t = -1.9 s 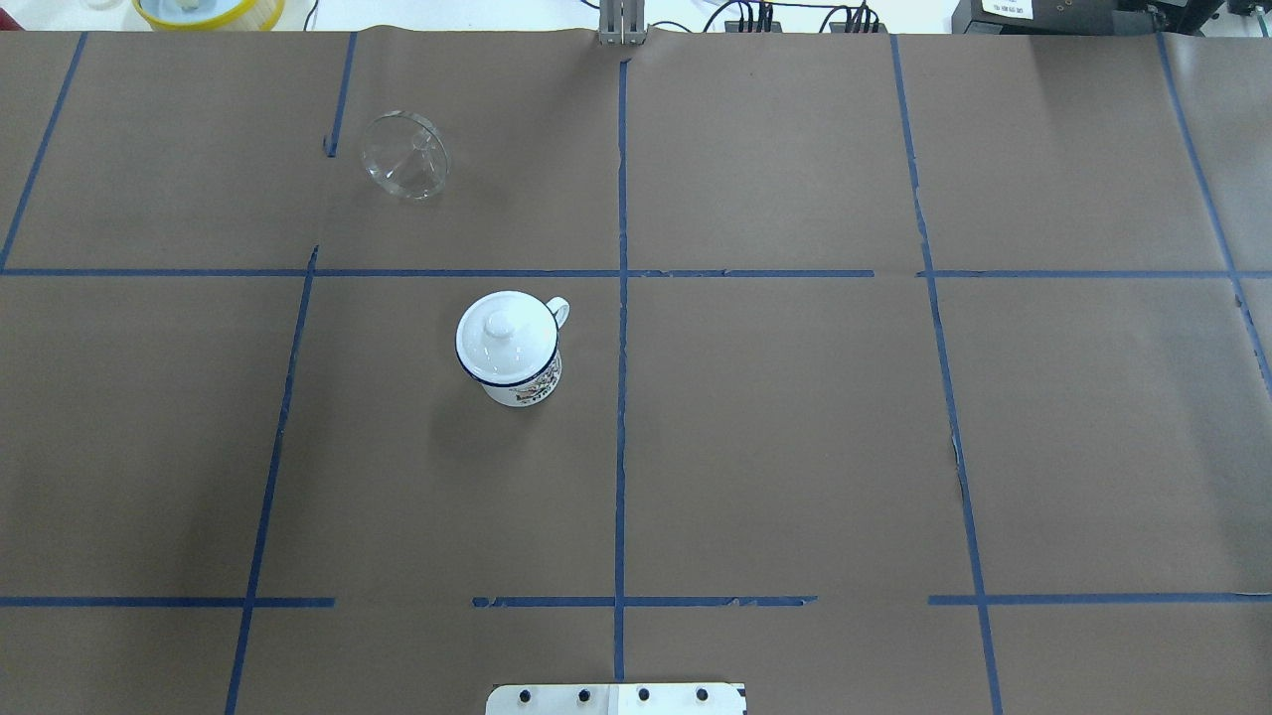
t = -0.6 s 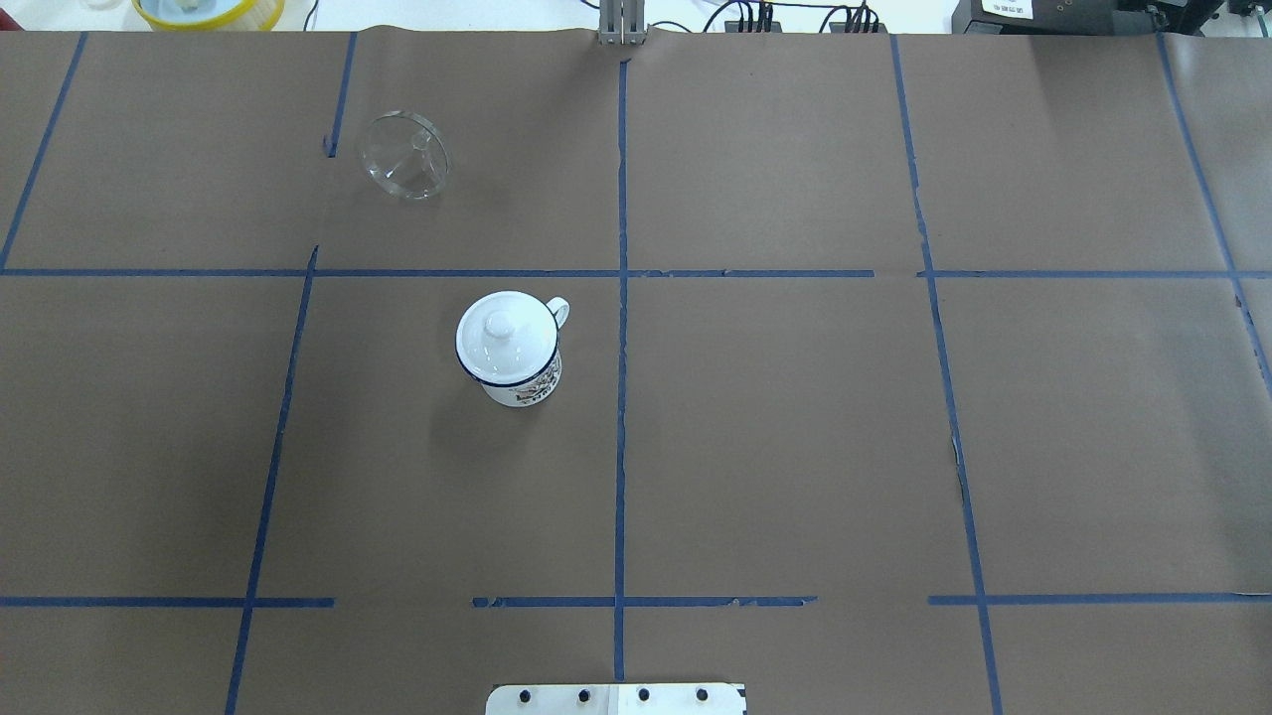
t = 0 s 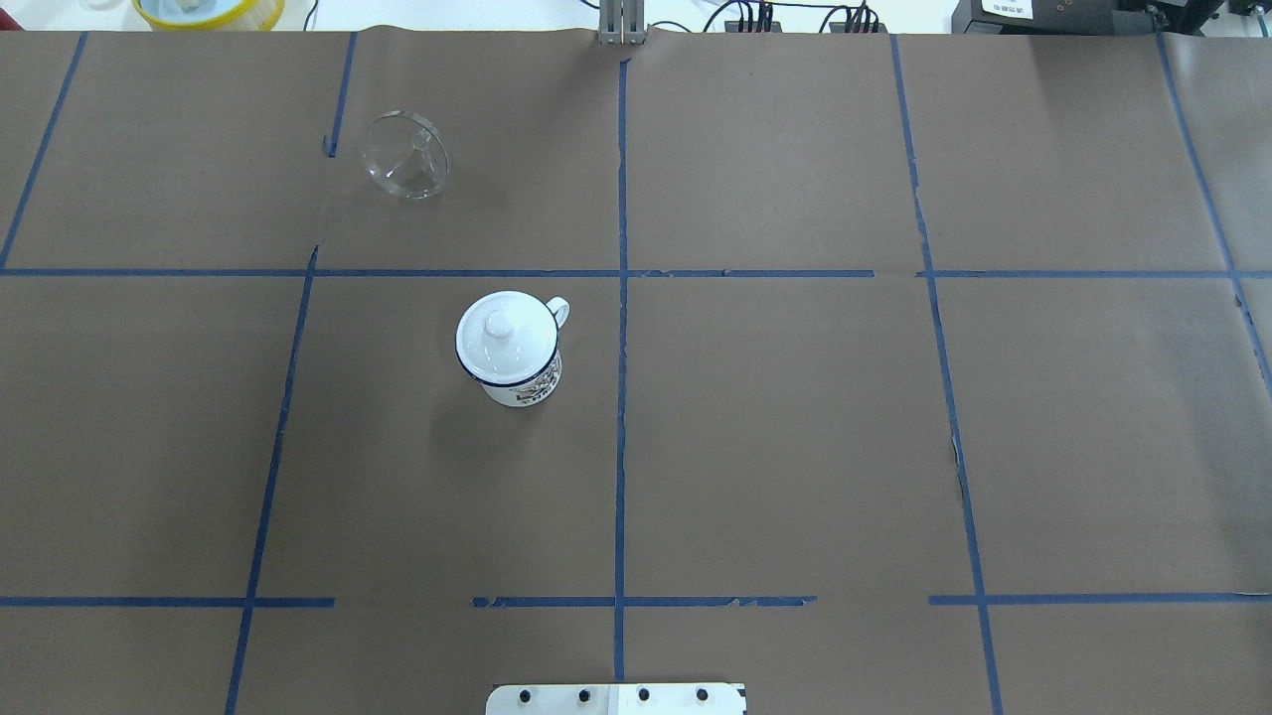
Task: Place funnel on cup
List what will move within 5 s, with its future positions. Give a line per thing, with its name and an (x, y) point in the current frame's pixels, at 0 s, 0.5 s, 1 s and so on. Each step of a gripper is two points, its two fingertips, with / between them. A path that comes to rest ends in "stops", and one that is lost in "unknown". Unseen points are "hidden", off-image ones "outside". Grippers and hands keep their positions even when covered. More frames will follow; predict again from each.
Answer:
white round lid with knob: (505, 336) (505, 336) (505, 336) (505, 336) (505, 336) (505, 336) (502, 335) (487, 330) (473, 324) (386, 343) (369, 382)
robot's left gripper: outside (84, 104)/(162, 115) (344, 211)/(428, 200) (443, 291)/(525, 275) (452, 307)/(534, 293) (457, 315)/(537, 302) (475, 318)/(526, 310) (483, 319)/(513, 314) (458, 304)/(491, 302) (354, 313)/(388, 314) (342, 361)/(373, 363)

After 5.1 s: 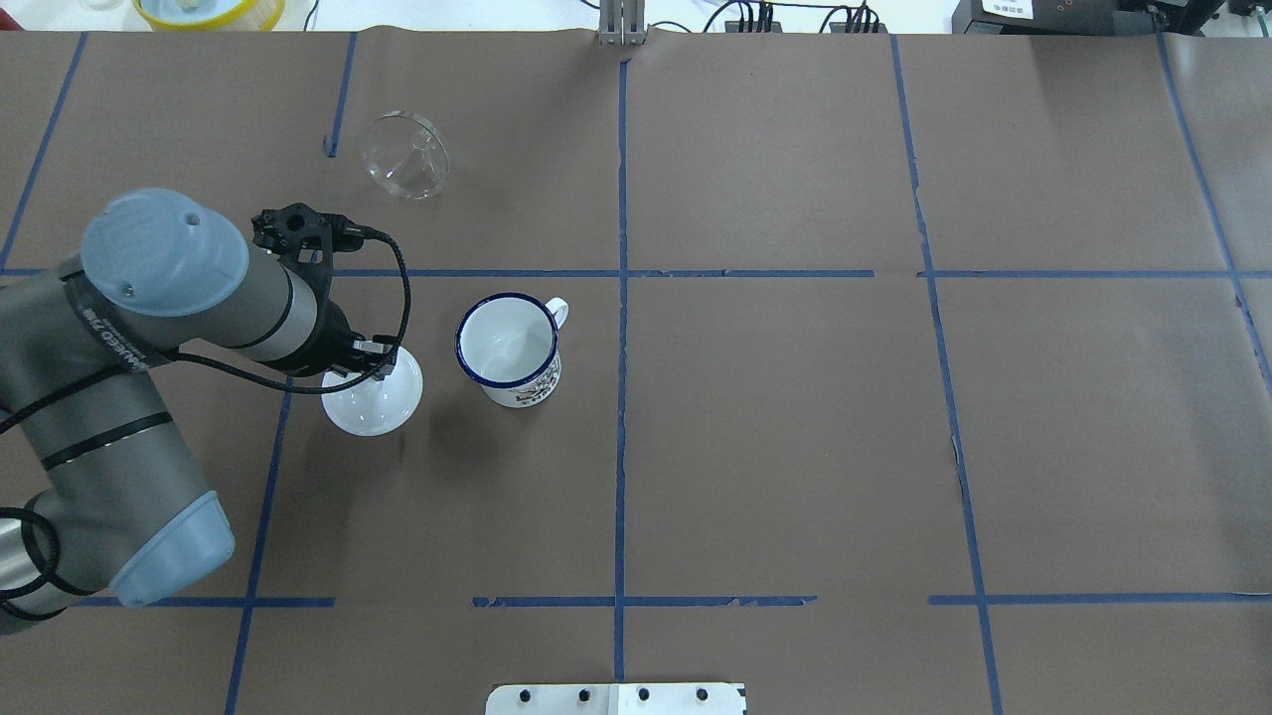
clear glass funnel: (405, 155) (405, 155) (405, 155) (405, 155) (405, 155) (405, 155) (405, 155) (405, 155) (407, 151) (419, 125) (449, 113)
robot's left gripper: (348, 366)/(378, 368) (362, 383)/(390, 386) (363, 387)/(391, 390) (337, 350)/(412, 351) (351, 234)/(411, 188) (390, 193)/(411, 125) (392, 167)/(397, 101) (389, 139)/(390, 81) (400, 118)/(401, 93) (416, 83)/(416, 81) (452, 58)/(452, 56)

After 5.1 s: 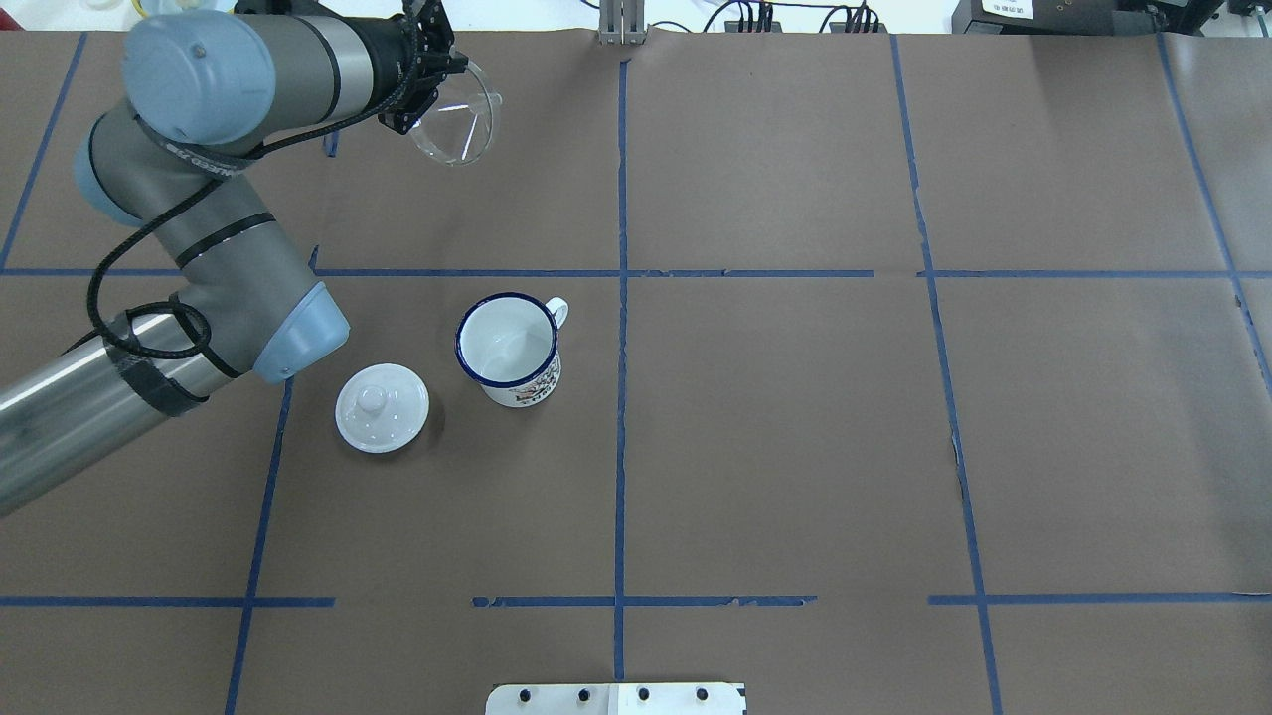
clear glass funnel: (453, 111) (428, 178) (452, 251) (490, 292) (500, 312) (505, 329) stops
robot's left gripper: (457, 62)/(457, 60) (454, 128)/(456, 126) (501, 210)/(503, 209) (526, 251)/(528, 250) (539, 272)/(541, 271) (553, 321)/(556, 321) (551, 327)/(554, 327) (551, 315)/(553, 314) (545, 310)/(550, 309) (484, 288)/(561, 276) (260, 172)/(353, 183)

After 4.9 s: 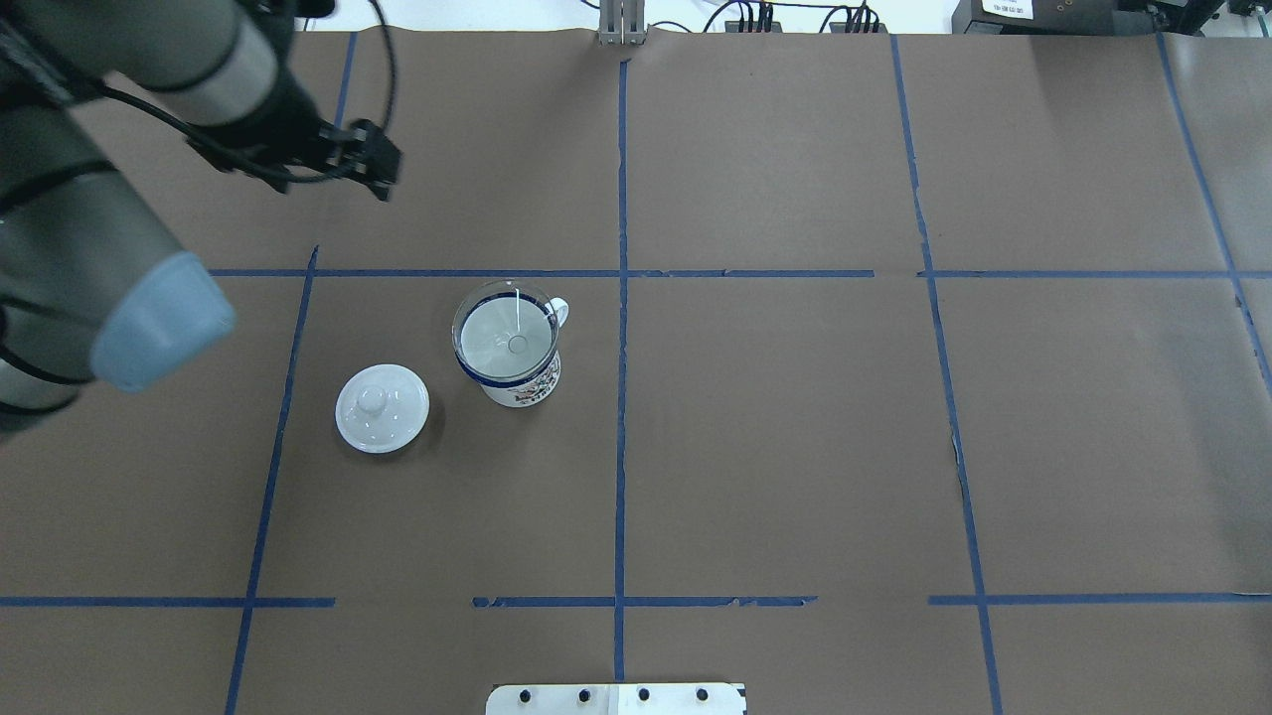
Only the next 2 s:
robot's left gripper: (302, 190)/(394, 197) outside/(14, 123) outside outside outside

